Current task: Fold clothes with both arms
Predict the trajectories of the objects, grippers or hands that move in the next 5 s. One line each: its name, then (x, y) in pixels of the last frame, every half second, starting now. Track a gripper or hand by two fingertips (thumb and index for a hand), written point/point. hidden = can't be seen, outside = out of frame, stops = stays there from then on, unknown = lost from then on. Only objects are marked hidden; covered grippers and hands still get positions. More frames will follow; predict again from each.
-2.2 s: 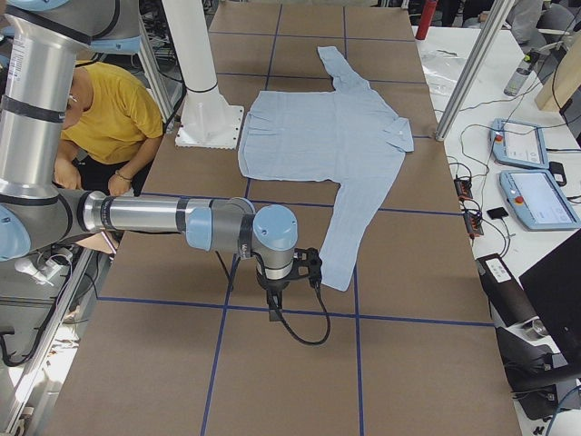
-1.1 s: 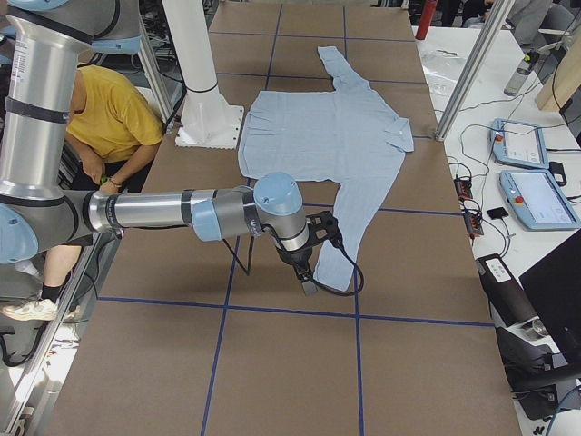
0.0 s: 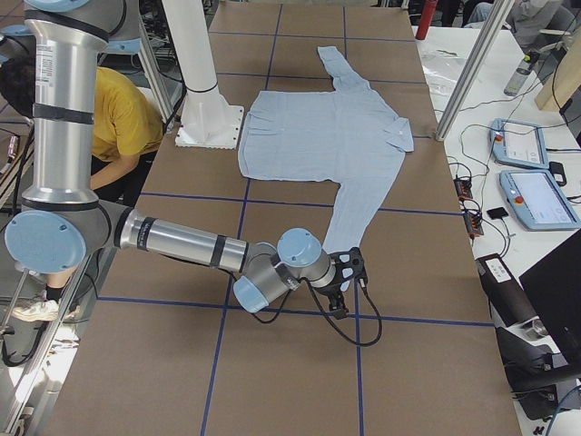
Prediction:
light blue long-sleeved shirt: (330, 151) (330, 151) (330, 151) (330, 151) (330, 151) (330, 150) (330, 147) (329, 142) (327, 137) stops
green-handled reacher stick: (41, 245) (32, 253) (31, 256) (32, 254) (34, 250) (35, 249) (35, 248) (36, 246) (40, 249) (47, 255) (54, 262)
human hand (as seen in image) on the left: outside outside (69, 184)/(64, 193) (70, 181)/(64, 190) (71, 175)/(66, 183) (72, 173)/(67, 181) (74, 173)/(68, 181) (78, 172)/(72, 180) (82, 173)/(77, 181) (87, 176)/(81, 184) (92, 180)/(86, 187)
human hand (as seen in image) on the right: (83, 188)/(82, 196) outside (62, 191)/(64, 203) (66, 189)/(68, 200) (73, 184)/(75, 194) outside outside (105, 191)/(110, 200) stops
robot's right gripper: (339, 280)/(345, 311) (346, 278)/(349, 305) (349, 270)/(353, 293) (347, 274)/(351, 293) (346, 277)/(349, 293) (348, 279)/(348, 279) (359, 243)/(359, 243) (370, 178)/(370, 178) (372, 124)/(372, 124) (368, 101)/(368, 101) (364, 90)/(364, 90)

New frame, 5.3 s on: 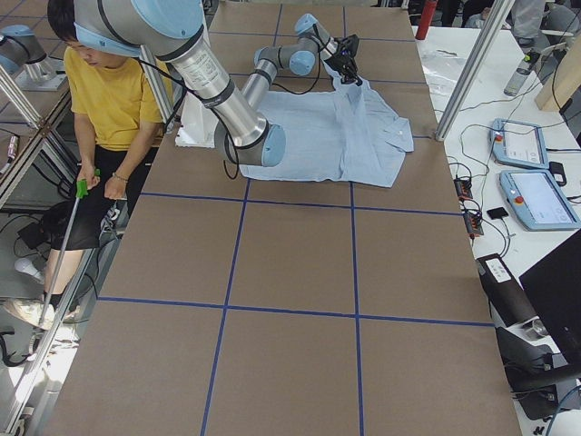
green-handled reacher stick: (58, 265) (78, 250) (97, 235) (104, 228) (108, 223) (108, 222) (109, 220) stops
human hand (as seen in image) on the left: (94, 182)/(88, 189) (99, 183)/(93, 191) (104, 184)/(98, 192) (106, 185)/(100, 193) (106, 185)/(101, 193) (105, 183)/(100, 191) stops
robot's left gripper: outside outside outside outside (340, 0)/(329, 7) (335, 16)/(327, 22) (331, 27)/(326, 33) (328, 37)/(325, 42) (324, 45)/(321, 50) (322, 49)/(318, 54) (317, 46)/(314, 50)
robot's right gripper: (360, 85)/(360, 85) (360, 80)/(360, 80) (366, 59)/(362, 72) (378, 71)/(374, 86) (375, 107)/(378, 125) (361, 151)/(368, 172) (352, 170)/(359, 192) stops

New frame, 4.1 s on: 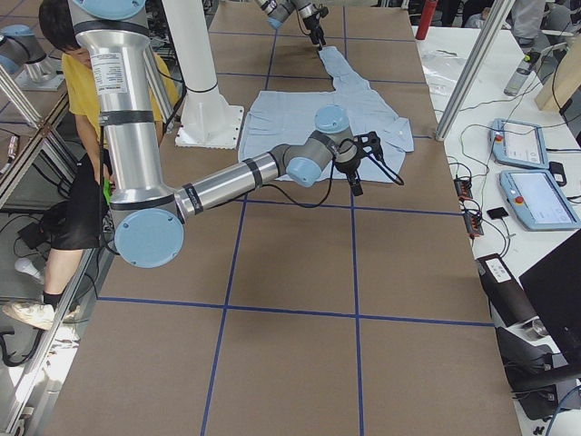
robot's left gripper: (324, 46)/(320, 51) (321, 49)/(318, 54) (317, 45)/(314, 49) (318, 46)/(314, 50) (317, 48)/(314, 52) (316, 49)/(313, 53) (315, 52)/(315, 52) (320, 51)/(320, 51) (334, 56)/(334, 56) (351, 87)/(351, 87) (353, 102)/(353, 102)

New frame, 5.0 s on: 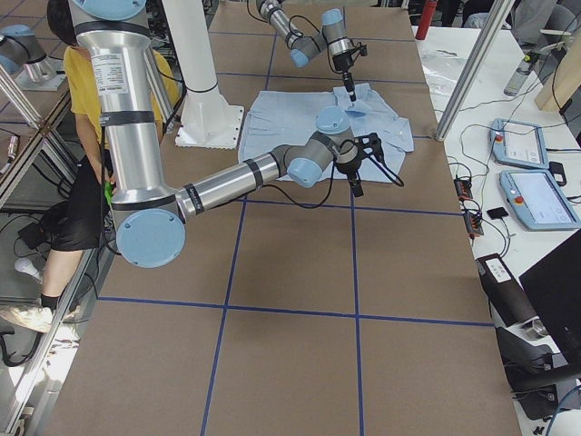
human hand (as seen in image) on the left: (106, 178)/(102, 186) (111, 182)/(106, 190) (116, 185)/(111, 193) (119, 182)/(114, 191) (122, 190)/(115, 200) (126, 178)/(120, 188) stops
robot's left gripper: (353, 102)/(353, 102) (350, 121)/(350, 121) (341, 135)/(341, 136) (339, 123)/(335, 130) (328, 89)/(322, 96) (311, 72)/(306, 79) (285, 77)/(281, 84) (267, 84)/(266, 91) (265, 90)/(265, 92) stops
robot's right gripper: (353, 172)/(360, 195) (354, 172)/(360, 194) (354, 172)/(360, 194) (355, 168)/(360, 191) (339, 152)/(339, 173) (300, 144)/(297, 163) (275, 145)/(270, 163) stops

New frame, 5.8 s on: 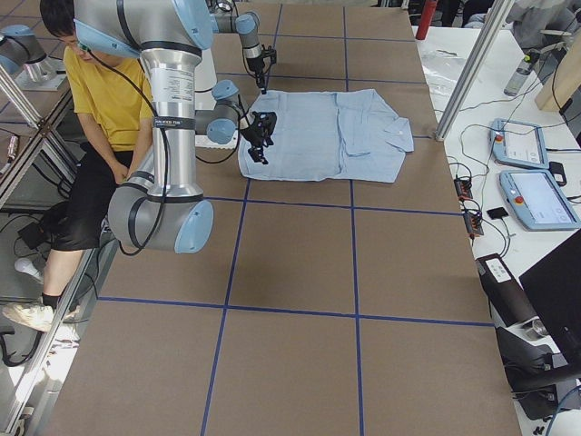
light blue long-sleeved shirt: (323, 136) (323, 136) (323, 136) (323, 136) (323, 136) (323, 136) (324, 136) (324, 136) (321, 132) (314, 124) (317, 128)
robot's left gripper: (264, 95)/(264, 95) (267, 94)/(267, 94) (268, 93)/(268, 93) (270, 93)/(270, 93) (271, 92)/(271, 92) (271, 92)/(271, 92) (271, 92)/(271, 92) (271, 92)/(271, 93) (269, 89)/(269, 89) (255, 59)/(255, 59) (267, 44)/(267, 44)
robot's right gripper: (272, 146)/(267, 164) (266, 146)/(260, 163) (260, 160)/(255, 175) (253, 174)/(250, 183) (249, 176)/(247, 183) (249, 175)/(247, 181) (249, 175)/(248, 180) (249, 176)/(249, 177) (249, 163)/(249, 163) (236, 128)/(236, 128) (251, 114)/(251, 114)

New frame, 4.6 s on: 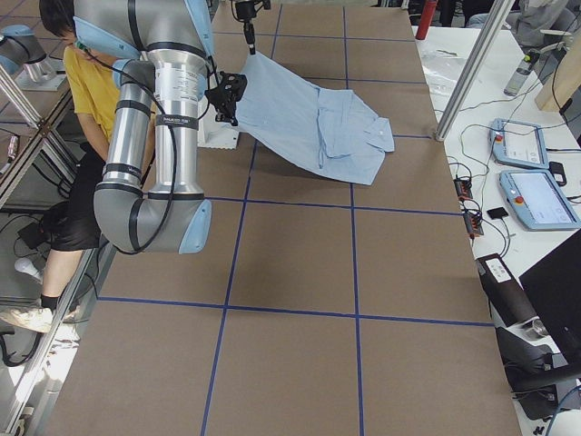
light blue long-sleeved shirt: (313, 124) (318, 128) (323, 132) (326, 134) (330, 136) stops
human hand (as seen in image) on the left: outside outside (125, 177)/(119, 187) (120, 181)/(112, 191) (114, 186)/(106, 195) (109, 189)/(102, 198) stops
human hand (as seen in image) on the right: outside outside (115, 198)/(123, 210) (110, 196)/(116, 208) (104, 195)/(109, 206) (102, 196)/(107, 208) (102, 196)/(107, 208) (102, 194)/(106, 206) (103, 196)/(106, 208) stops
robot's left gripper: (253, 54)/(253, 54) (271, 47)/(271, 47) (305, 59)/(305, 60) (325, 74)/(325, 74) (338, 86)/(338, 86) (348, 88)/(348, 89) (352, 86)/(352, 86) (347, 82)/(345, 89) (325, 79)/(321, 87) (303, 88)/(300, 94) (299, 94)/(297, 98)
robot's right gripper: (236, 125)/(236, 125) (255, 112)/(255, 112) (298, 109)/(298, 109) (340, 131)/(340, 131) (358, 157)/(358, 157) (364, 163)/(364, 163) (365, 166)/(365, 166) (366, 155)/(363, 165) (365, 148)/(361, 165) stops

